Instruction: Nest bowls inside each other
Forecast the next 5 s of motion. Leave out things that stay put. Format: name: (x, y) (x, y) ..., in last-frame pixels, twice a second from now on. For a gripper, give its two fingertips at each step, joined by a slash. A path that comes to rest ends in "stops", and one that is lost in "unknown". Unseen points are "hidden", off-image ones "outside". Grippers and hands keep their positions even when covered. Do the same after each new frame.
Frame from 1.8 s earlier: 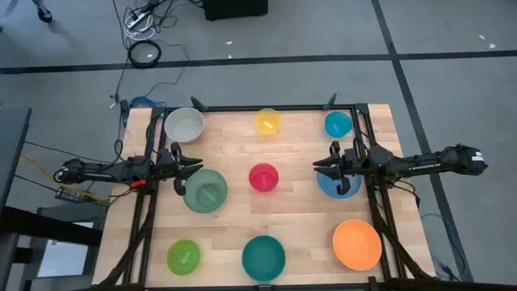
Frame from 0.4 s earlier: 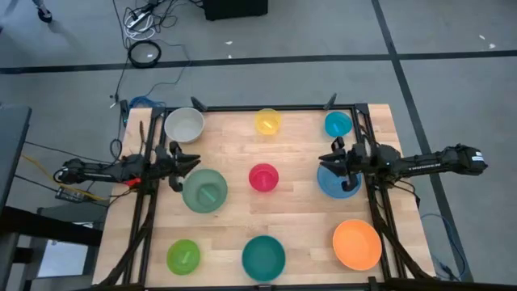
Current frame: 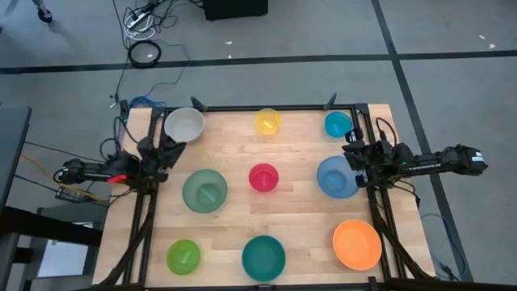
large translucent blue bowl: (338, 177) (338, 177) (338, 177) (338, 177) (338, 177) (339, 176) (341, 173) (342, 172) (340, 173) (333, 168) (317, 162)
robot's left gripper: (185, 144)/(184, 148) (177, 141)/(175, 144) (189, 149)/(188, 152) (199, 150)/(200, 154) (202, 152)/(203, 156) (201, 152)/(203, 156) (201, 151)/(203, 155) (200, 149)/(202, 153) stops
robot's right gripper: (344, 152)/(343, 147) (344, 145)/(343, 141) (328, 144)/(328, 139) (329, 139)/(331, 135) (338, 159)/(344, 154) (344, 168)/(351, 162) (345, 163)/(351, 157) (346, 158)/(353, 153) (345, 162)/(351, 158) (346, 160)/(347, 159) (337, 150)/(337, 150)

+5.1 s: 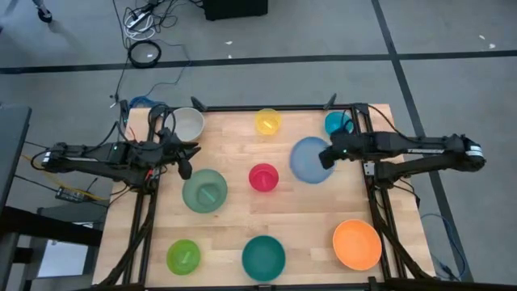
large translucent blue bowl: (313, 160) (275, 169) (238, 178) (210, 185) (218, 182) stops
translucent gray-green bowl: (204, 191) (205, 191) (206, 191) (208, 190) (216, 185) (220, 184) stops
robot's left gripper: (199, 144)/(201, 148) (191, 125)/(193, 129) (188, 127)/(189, 130) (189, 134)/(190, 137) (189, 137)/(190, 140) (189, 136)/(190, 139) (189, 136)/(190, 140) (188, 138)/(190, 141) (182, 144)/(184, 148) (182, 150)/(183, 155) (183, 141)/(183, 145)
robot's right gripper: (325, 149)/(325, 149) (262, 150)/(262, 150) (222, 159)/(222, 159) (214, 166)/(215, 165) (229, 162)/(232, 154) (207, 156)/(211, 148) (210, 158)/(213, 153) (212, 161)/(214, 156) (257, 141)/(260, 135) (296, 162)/(298, 155) (300, 164)/(303, 157)

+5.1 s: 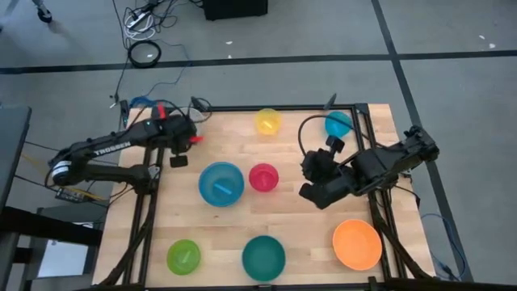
white bowl: (184, 125) (184, 125) (184, 125) (184, 125) (185, 128) (186, 131) (189, 132) (196, 130) (203, 128) (223, 159) (221, 175)
robot's left gripper: (185, 140)/(185, 144) (182, 136)/(182, 141) (183, 141)/(183, 145) (186, 137)/(185, 141) (186, 143)/(186, 144) (187, 156)/(187, 158) (189, 160)/(189, 162) (189, 152)/(189, 152) (202, 145)/(202, 145) (218, 178)/(218, 178) (221, 190)/(221, 192)
robot's right gripper: (302, 165)/(305, 158) (312, 173)/(318, 164) (318, 176)/(324, 168) (317, 177)/(322, 169) (317, 178)/(322, 170) (317, 178)/(322, 170) (317, 178)/(322, 170) (317, 178)/(322, 170) (316, 176)/(322, 168) (316, 177)/(322, 169) (318, 183)/(323, 175)

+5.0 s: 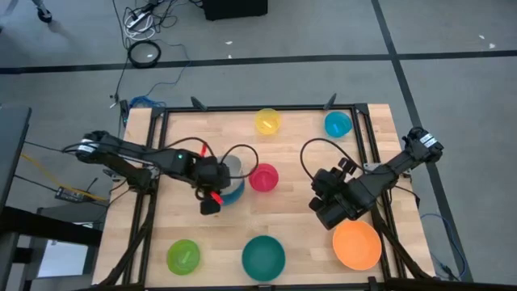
orange bowl: (357, 244) (357, 244) (357, 244) (357, 244) (354, 240) (338, 218) (298, 186) (243, 168) (229, 171) (222, 178) (222, 178)
robot's left gripper: (221, 190)/(221, 192) (214, 193)/(214, 199) (210, 165)/(212, 171) (210, 164)/(212, 170) (210, 164)/(212, 170) (207, 161)/(210, 167) (203, 162)/(206, 167) (189, 170)/(193, 176) (191, 178)/(194, 183) stops
robot's right gripper: (318, 183)/(323, 175) (327, 193)/(332, 185) (342, 242)/(348, 234) (339, 262)/(344, 253) (337, 261)/(341, 253) (336, 250)/(336, 249) (294, 205)/(294, 205) (240, 186)/(240, 186) (234, 190)/(234, 189) (234, 192)/(234, 185) (228, 195)/(228, 188)

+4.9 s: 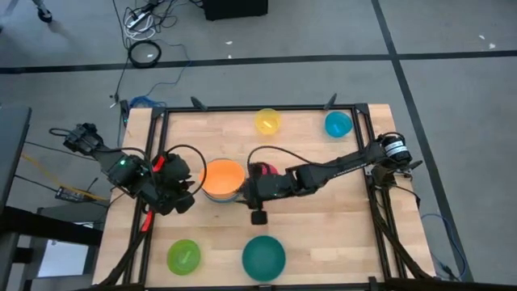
dark teal bowl: (263, 258) (263, 258) (263, 258) (263, 258) (263, 258) (266, 256) (258, 242) (237, 210) (226, 170) (225, 173) (224, 177)
robot's right gripper: (235, 200)/(235, 193) (225, 196)/(226, 190) (248, 208)/(248, 201) (280, 237)/(280, 230) (273, 247)/(274, 239) (270, 240)/(271, 234) (262, 225)/(262, 225) (231, 185)/(231, 185) (228, 152)/(228, 152) (227, 161)/(228, 160) (230, 164)/(232, 157)

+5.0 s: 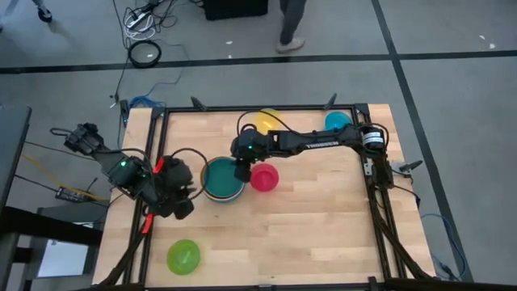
lime green bowl: (183, 257) (183, 257) (183, 257) (183, 258) (183, 261) (183, 265) (186, 268) (188, 271) stops
robot's left gripper: (193, 184)/(196, 190) (175, 219)/(176, 225) (176, 230)/(176, 236) (179, 236)/(179, 242) (183, 242)/(184, 248) (183, 243)/(184, 249) (182, 241)/(183, 247) (183, 249)/(184, 255) (180, 255)/(180, 261) stops
robot's right gripper: (230, 164)/(232, 157) (251, 168)/(252, 160) (283, 182)/(285, 173) (290, 190)/(292, 181) stops

